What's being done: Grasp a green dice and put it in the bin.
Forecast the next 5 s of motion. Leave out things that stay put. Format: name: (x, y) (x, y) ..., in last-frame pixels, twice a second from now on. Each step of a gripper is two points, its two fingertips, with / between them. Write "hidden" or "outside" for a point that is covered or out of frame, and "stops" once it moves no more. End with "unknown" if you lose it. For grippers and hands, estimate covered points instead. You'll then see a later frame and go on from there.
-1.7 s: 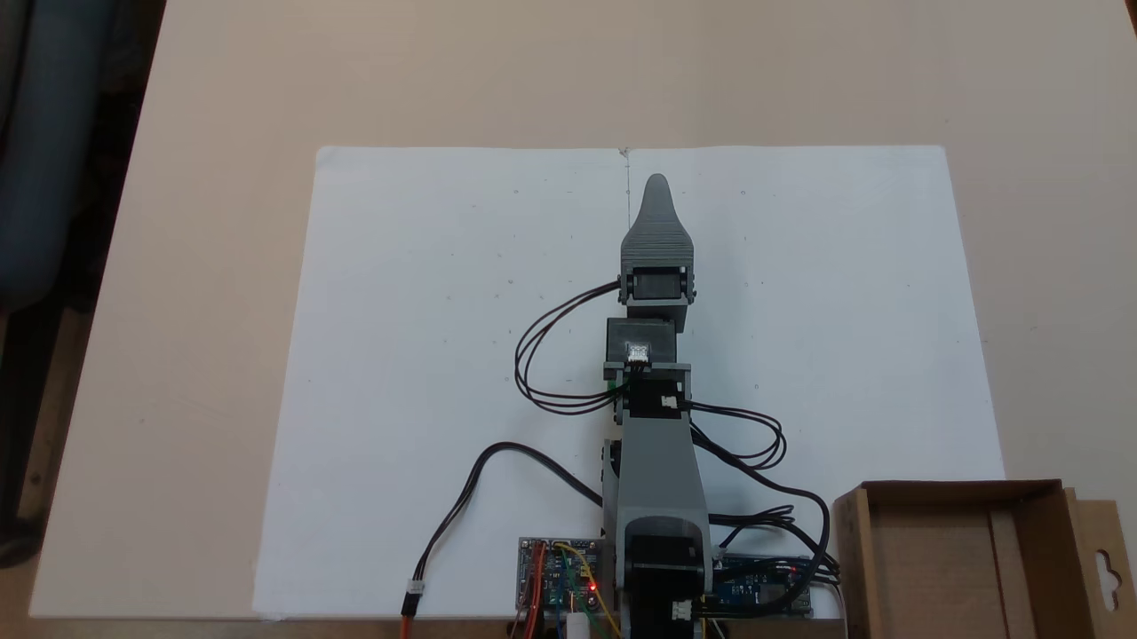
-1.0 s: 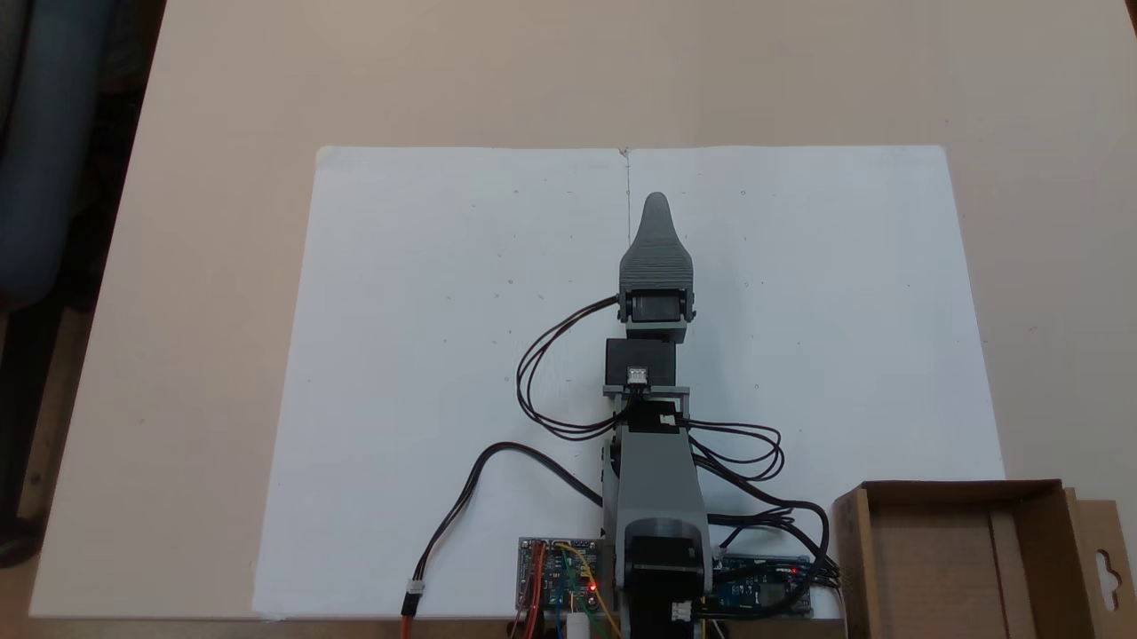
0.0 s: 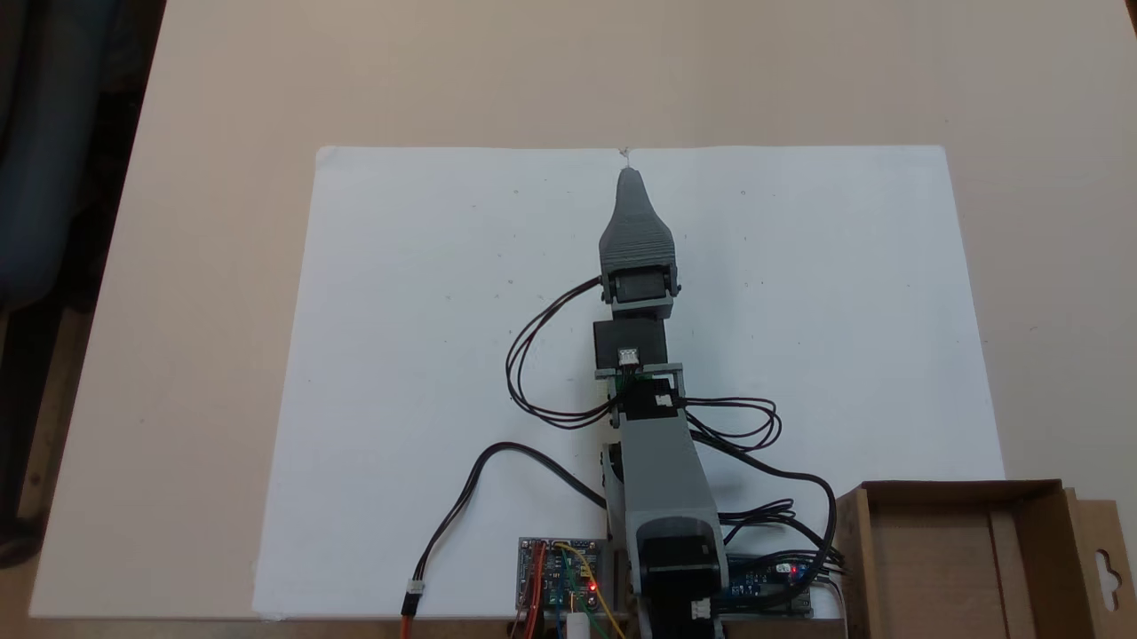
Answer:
gripper: (625, 169)/(623, 184) (640, 165)/(639, 207) (638, 143)/(637, 200) (642, 142)/(639, 207) (644, 155)/(641, 224) (645, 177)/(642, 247) (641, 247)/(640, 316) (642, 247)/(640, 322) (641, 251)/(640, 330) (625, 287)/(631, 363) (621, 286)/(626, 360)

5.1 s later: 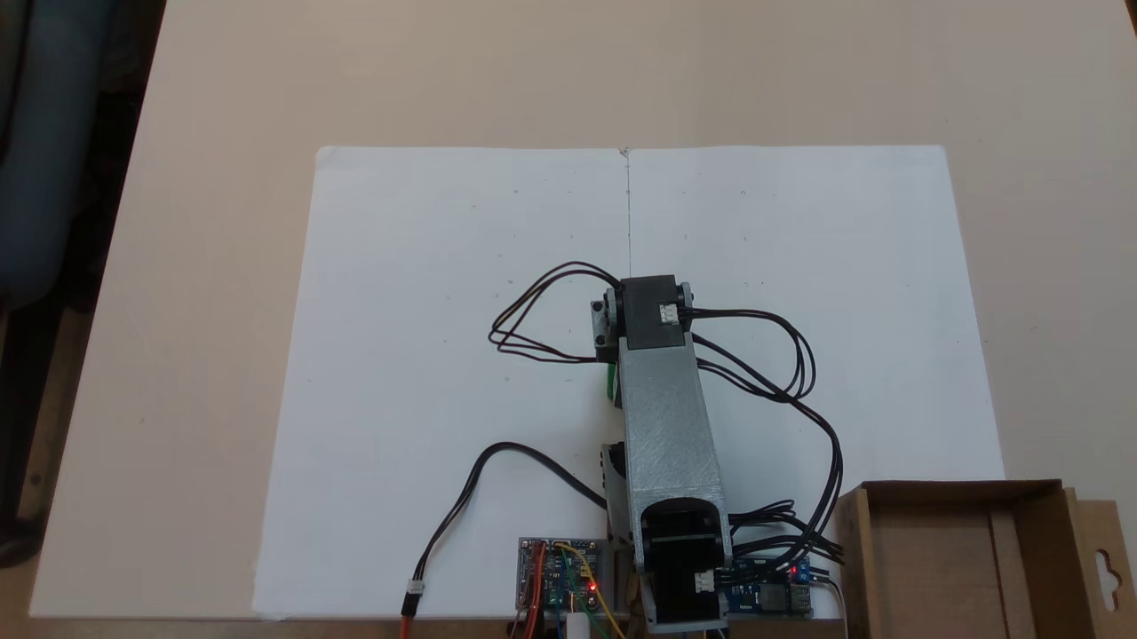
gripper: (621, 286)/(626, 360) (621, 301)/(626, 372) (632, 299)/(627, 370) (618, 300)/(617, 369) (620, 307)/(618, 371) (620, 313)/(618, 372) (621, 316)/(619, 371) (621, 316)/(619, 367) (623, 337)/(621, 367) (635, 252)/(630, 282) (853, 204)/(832, 235)

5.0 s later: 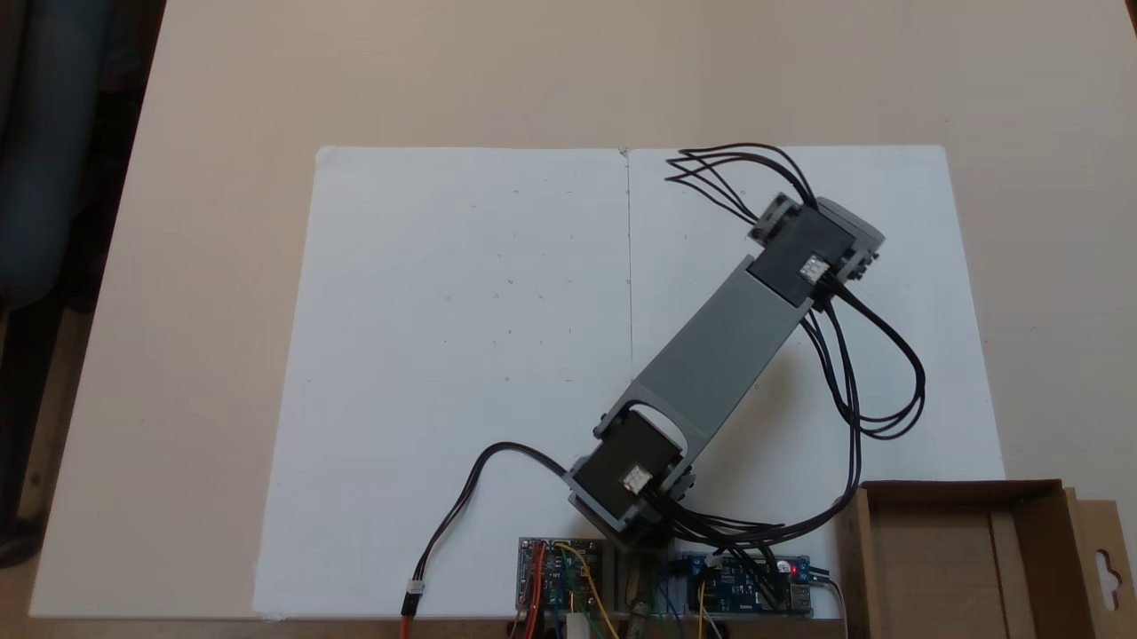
gripper: (853, 204)/(832, 235) (1029, 505)/(984, 510) (1088, 539)/(1011, 547) (1052, 306)/(987, 346) (772, 29)/(759, 100) (624, 33)/(630, 102) (643, 60)/(645, 117) (633, 114)/(636, 157) (634, 163)/(636, 193) (637, 203)/(638, 214) (640, 205)/(642, 212)

